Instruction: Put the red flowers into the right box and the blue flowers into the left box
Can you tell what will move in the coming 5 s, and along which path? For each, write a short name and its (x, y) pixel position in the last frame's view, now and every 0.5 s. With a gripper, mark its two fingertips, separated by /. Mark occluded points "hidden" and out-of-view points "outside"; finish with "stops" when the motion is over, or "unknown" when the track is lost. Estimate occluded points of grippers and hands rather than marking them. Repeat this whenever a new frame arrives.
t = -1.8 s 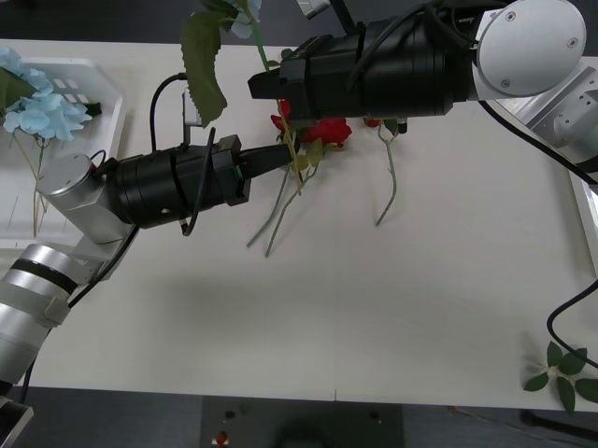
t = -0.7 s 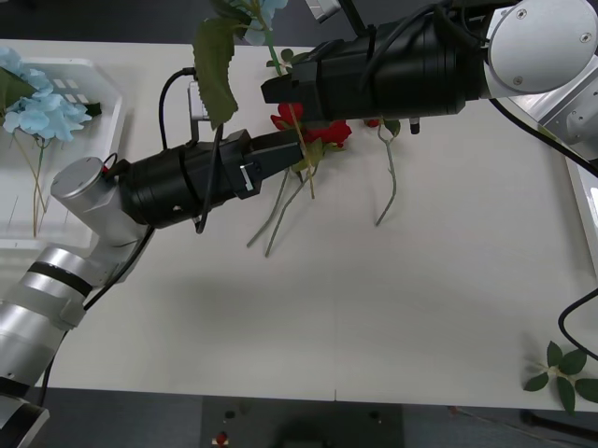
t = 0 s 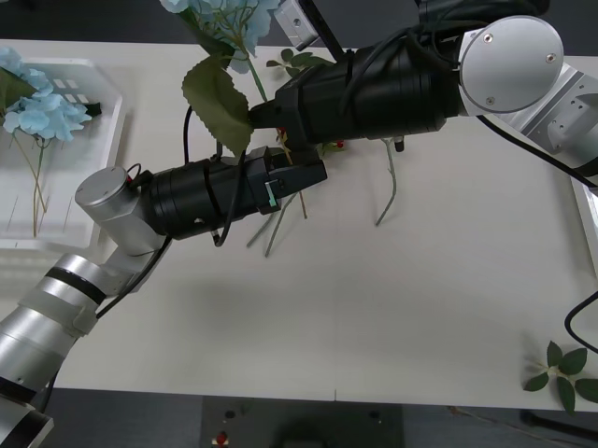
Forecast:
blue flower with stem: (239, 82) (239, 81) (241, 77) (242, 76) (162, 59) (56, 49) hidden hidden hidden (4, 103) (19, 105)
robot's left gripper: (324, 167)/(319, 154) (321, 158)/(320, 156) (321, 157)/(321, 157) (321, 155)/(321, 155) (271, 131)/(271, 131) (120, 96)/(120, 96) outside outside outside (15, 155)/(15, 155) (33, 150)/outside
robot's right gripper: (251, 114)/(252, 114) (251, 114)/(251, 114) (245, 118)/(258, 108) (234, 112)/(269, 90) (372, 82)/(390, 66) (492, 110)/(511, 106) (417, 145)/(457, 143) (382, 152)/(424, 148) (357, 154)/(398, 151) (352, 149)/(388, 149) (370, 149)/(371, 149)

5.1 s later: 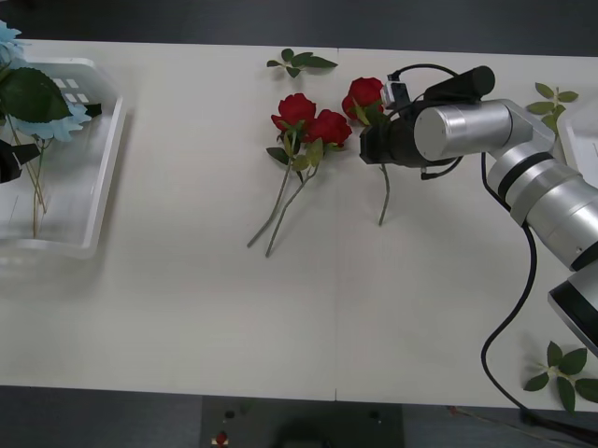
red rose: (285, 161) (285, 161) (285, 161) (285, 161) (285, 161) (285, 161) (285, 161) (285, 161) (285, 160) (284, 159) (272, 158)
robot's left gripper: (35, 149)/outside (11, 145)/outside (35, 138)/(28, 141) (192, 118)/(163, 125) (268, 126)/(228, 130) (281, 139)/(238, 141) (309, 161)/(264, 162) (301, 164)/(259, 167) (302, 175)/(262, 173) (290, 175)/(271, 173) (282, 176)/(281, 176)
robot's right gripper: (371, 148)/(371, 148) (441, 94)/(441, 94) outside outside outside outside outside (557, 163)/outside (502, 193)/(556, 166) (490, 193)/(544, 161) (452, 182)/(502, 148)

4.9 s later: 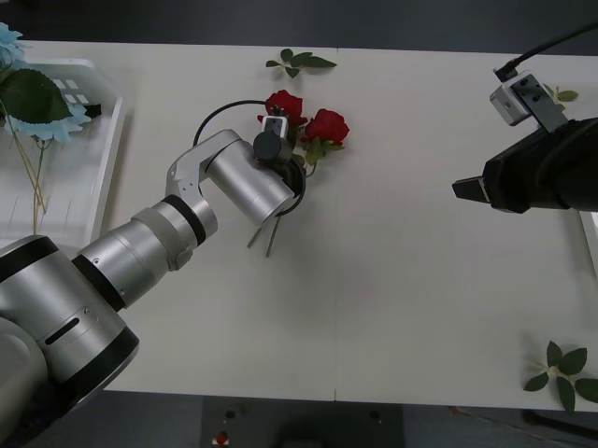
red rose: (278, 159) (249, 153) (195, 110) (193, 63) (222, 37) (292, 44) (358, 52) (377, 57) (378, 57) (378, 53) (381, 47)
robot's left gripper: (282, 176)/(282, 176) (249, 168)/(249, 168) (198, 125)/(197, 125) (196, 67)/(196, 68) (230, 30)/(230, 30) (300, 46)/(300, 46) (370, 60)/(370, 60) (381, 69)/(380, 69) (381, 69)/(380, 69) (381, 67)/(380, 67) (389, 59)/(389, 59)
robot's right gripper: (460, 186)/(511, 154) (442, 177)/(491, 143) (440, 177)/(490, 143) (439, 132)/(485, 90) (465, 73)/(476, 74) (427, 134)/(433, 126) (383, 150)/(397, 140) (339, 155)/(358, 145) (348, 149)/(351, 148) (342, 138)/(342, 138) (343, 130)/(350, 129)

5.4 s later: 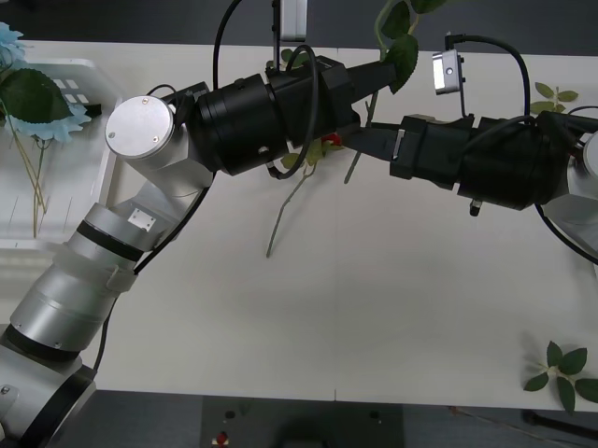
red rose: (391, 58) (382, 58) (383, 57) (421, 55) (532, 113) hidden hidden hidden hidden hidden hidden
robot's left gripper: (394, 65)/(393, 65) (393, 65)/(393, 65) (391, 66)/(390, 66) (406, 71)/(377, 63) (359, 29)/(334, 24) (220, 89)/(194, 83) (207, 151)/(164, 155) (263, 145)/(210, 151) (303, 175)/(251, 176) (328, 196)/(278, 194) (322, 178)/(276, 178)
robot's right gripper: (343, 132)/(364, 128) (352, 130)/(355, 130) (351, 133)/(351, 132) (380, 130)/(380, 130) (519, 108)/(519, 108) outside outside outside outside outside outside

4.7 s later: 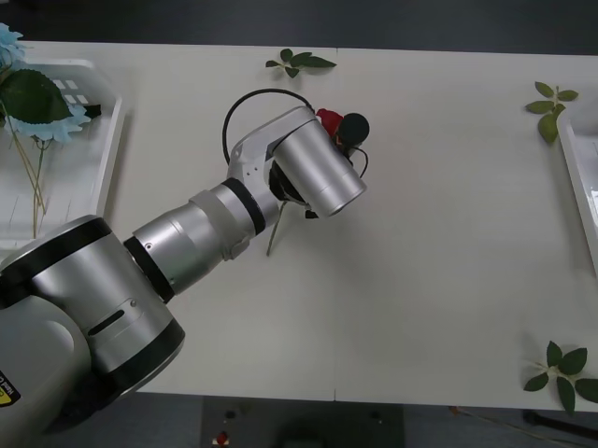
red rose: (309, 171) (307, 171) (303, 170) (283, 160) (238, 122) (193, 84) (179, 39) (267, 35) (312, 43) (357, 51) (356, 52)
robot's left gripper: (332, 185)/(284, 184) (319, 179)/(273, 179) (301, 182)/(292, 181) (298, 180)/(297, 180) (290, 146)/(290, 146) (198, 97)/(197, 97) (199, 36)/(199, 36) (288, 26)/(287, 26) (364, 43)/(363, 43) (383, 47)/(382, 47) (383, 47)/(382, 47)
robot's right gripper: outside outside (585, 161)/outside (476, 164)/(509, 141) (458, 142)/(489, 118) (450, 134)/(470, 123) (457, 97)/(462, 110) (409, 116)/(414, 129) (342, 161)/(356, 171) (316, 155)/(329, 162) (325, 159)/(326, 159)

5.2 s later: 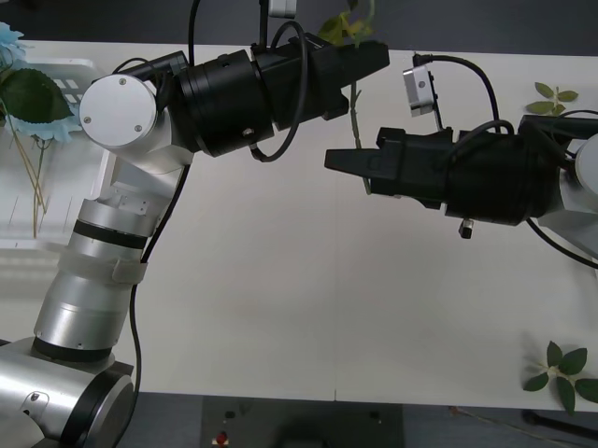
red rose: (356, 52) (379, 40) (530, 9) hidden hidden hidden hidden (596, 166) (595, 168) stops
robot's left gripper: (385, 48)/(379, 46) (402, 54)/(366, 40) (343, 47)/(324, 33) (194, 77)/(180, 64) (149, 172)/(113, 143) (224, 221)/(215, 154) (253, 239)/(255, 171) (256, 246)/(260, 178) (254, 253)/(260, 185) (222, 262)/(234, 191) (226, 261)/(239, 190)
robot's right gripper: (326, 157)/(326, 157) (346, 143)/(346, 144) (548, 95)/(548, 95) outside outside outside outside outside outside outside (588, 190)/outside

